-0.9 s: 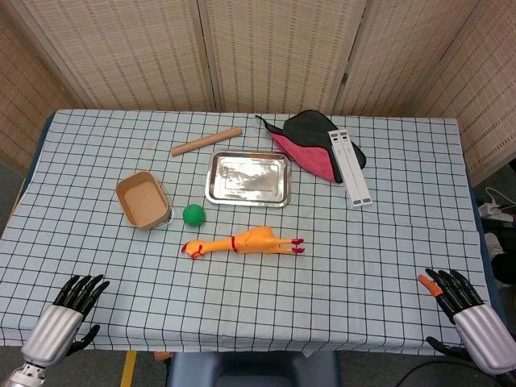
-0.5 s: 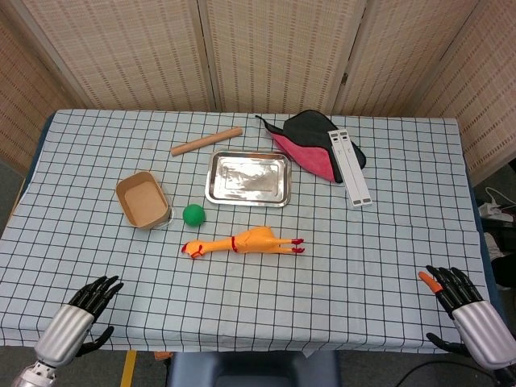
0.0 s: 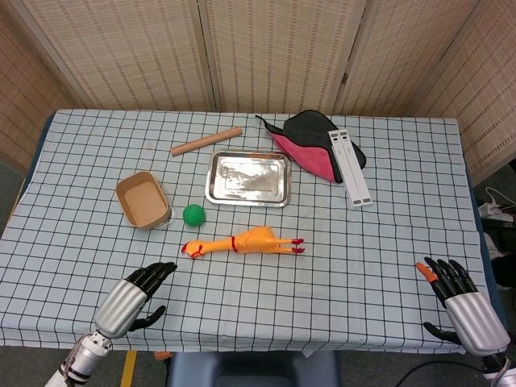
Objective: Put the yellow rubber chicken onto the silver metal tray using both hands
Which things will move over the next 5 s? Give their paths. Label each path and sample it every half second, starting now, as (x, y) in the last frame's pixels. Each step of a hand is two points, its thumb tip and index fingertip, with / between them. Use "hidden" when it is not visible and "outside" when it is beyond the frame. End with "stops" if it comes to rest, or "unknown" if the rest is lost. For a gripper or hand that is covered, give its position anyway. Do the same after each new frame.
yellow rubber chicken: (245, 243) (245, 243) (245, 243) (245, 242) (247, 238) (254, 245) (260, 253) (261, 257) (262, 261) (263, 264) (260, 261)
left robot hand: (164, 307)/(177, 266) (204, 278)/(219, 240) (213, 259)/(228, 224) (216, 248)/(222, 233) (217, 246)/(222, 233) (220, 256)/(225, 242) (221, 264)/(226, 251) (221, 268)/(226, 255) (220, 268)/(226, 256) (219, 268)/(224, 256) (215, 265)/(220, 253)
right robot hand: (424, 324)/(417, 264) (425, 318)/(418, 258) (427, 314)/(422, 254) (430, 311)/(426, 252) (425, 312)/(418, 253) (403, 310)/(394, 250) (354, 296)/(336, 235) (294, 285)/(275, 226) (276, 275)/(267, 244) (276, 277)/(270, 251) (284, 279)/(266, 228)

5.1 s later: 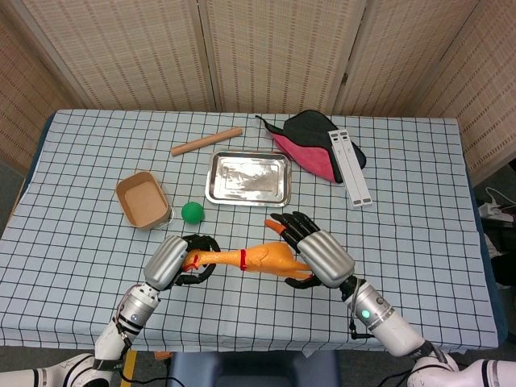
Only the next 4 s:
yellow rubber chicken: (259, 260) (260, 262) (257, 260) (257, 257) (253, 235) (251, 203) (253, 174) (258, 188) (259, 190)
left robot hand: (214, 264)/(218, 252) (215, 267)/(220, 255) (214, 264)/(218, 252) (214, 260)/(218, 247) (210, 241)/(213, 229) (211, 210)/(214, 199) (220, 183)/(221, 171) (227, 188)/(231, 156) (234, 198)/(240, 161)
right robot hand: (285, 280)/(265, 222) (280, 281)/(263, 238) (275, 273)/(264, 240) (281, 278)/(269, 238) (306, 278)/(288, 214) (347, 271)/(331, 208) (344, 254)/(330, 193) (342, 252)/(329, 191) (351, 265)/(336, 204)

